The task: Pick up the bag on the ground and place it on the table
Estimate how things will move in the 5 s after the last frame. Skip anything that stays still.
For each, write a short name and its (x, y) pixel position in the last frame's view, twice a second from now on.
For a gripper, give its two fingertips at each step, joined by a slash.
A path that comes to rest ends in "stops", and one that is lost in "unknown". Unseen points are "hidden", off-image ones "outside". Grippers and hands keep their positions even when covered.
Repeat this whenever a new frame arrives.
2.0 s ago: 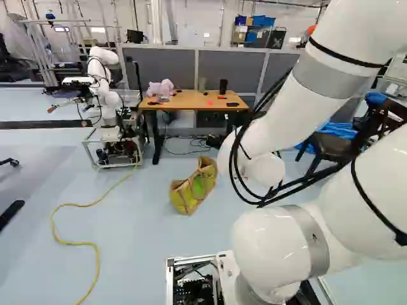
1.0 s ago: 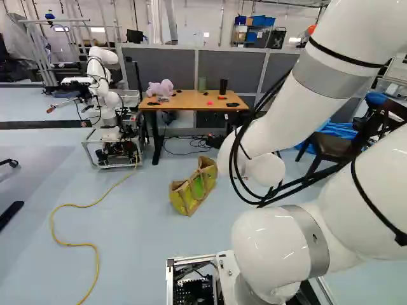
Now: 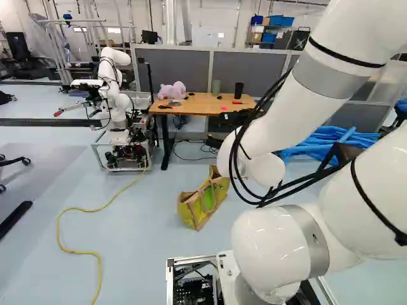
yellow-green and tan tote bag: (203, 199) (208, 208) (212, 217) (217, 226) (220, 231) stops
robot's right gripper: (210, 137)/(238, 136) (210, 137)/(238, 136) (210, 137)/(238, 136) (210, 137)/(238, 136) (211, 138)/(238, 137) (213, 147)/(240, 148) (213, 156)/(239, 158) (213, 165)/(239, 170) (216, 172)/(241, 179) (216, 177)/(240, 185) (216, 179)/(238, 192)

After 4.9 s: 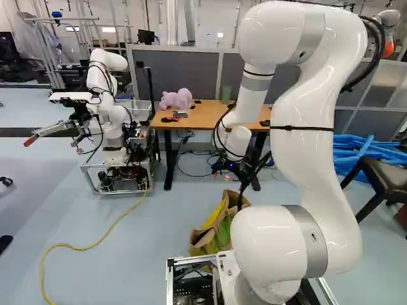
robot's right gripper: (216, 179)/(239, 190) (217, 182)/(236, 197) (216, 186)/(235, 202) (216, 190)/(234, 206) (215, 195)/(233, 209) (215, 199)/(232, 213) (214, 202)/(231, 217) (214, 206)/(230, 220) (213, 209)/(229, 223) (213, 213)/(229, 227) (212, 216)/(228, 230)

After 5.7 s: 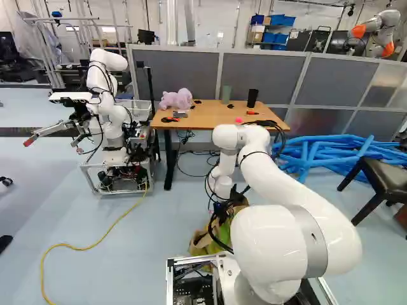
yellow-green and tan tote bag: (219, 233) (219, 233) (220, 232) (221, 229) (221, 225) (221, 221) (221, 217) (221, 214) (221, 210) (221, 205) (221, 199)
robot's right gripper: (216, 223)/(222, 229) (219, 226)/(219, 227) (219, 223)/(220, 224) (220, 220)/(221, 221) (221, 217)/(221, 217) (221, 213)/(222, 213) (222, 210)/(223, 210) (223, 206)/(223, 206) (223, 202)/(224, 202) (223, 196)/(224, 196) (222, 190)/(223, 190)

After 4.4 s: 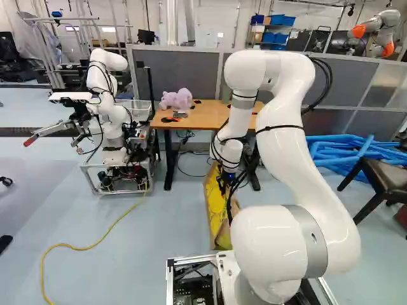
yellow-green and tan tote bag: (221, 207) (221, 201) (221, 194) (220, 187) (219, 180) (218, 173) (217, 169) (217, 166) (216, 163) (215, 158) (215, 153)
robot's right gripper: (224, 197)/(224, 198) (223, 191)/(223, 191) (222, 185)/(222, 185) (220, 179)/(221, 179) (219, 172)/(220, 172) (218, 166)/(219, 166) (217, 160)/(217, 160) (215, 156)/(216, 156) (215, 154)/(216, 154) (214, 151)/(215, 151) (214, 145)/(215, 145)

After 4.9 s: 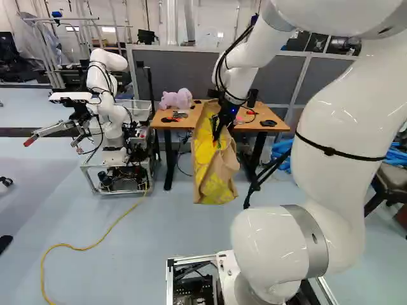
yellow-green and tan tote bag: (215, 154) (214, 148) (214, 141) (214, 133) (215, 125) (215, 118) (216, 113) (216, 107) stops
robot's right gripper: (214, 146)/(215, 146) (213, 140)/(214, 140) (214, 133)/(215, 133) (215, 125)/(216, 125) (216, 117)/(217, 117) (217, 109)/(218, 109) (219, 100)/(219, 101) stops

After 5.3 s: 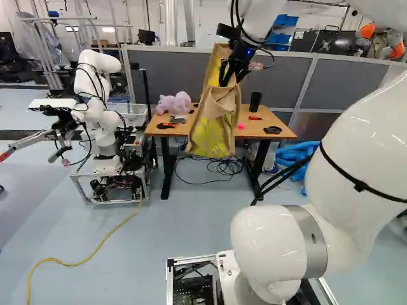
yellow-green and tan tote bag: (215, 105) (216, 105) (216, 105) (216, 105) (216, 105) (216, 105) (218, 105) (220, 105) (220, 108) (221, 112) (221, 114)
robot's right gripper: (219, 98)/(220, 98) (219, 98)/(220, 98) (219, 98)/(220, 98) (219, 98)/(220, 98) (219, 98)/(220, 98) (219, 98)/(220, 98) (219, 98)/(220, 98) (222, 98)/(223, 98) (226, 103)/(227, 103) (225, 108)/(225, 108) (222, 106)/(223, 107)

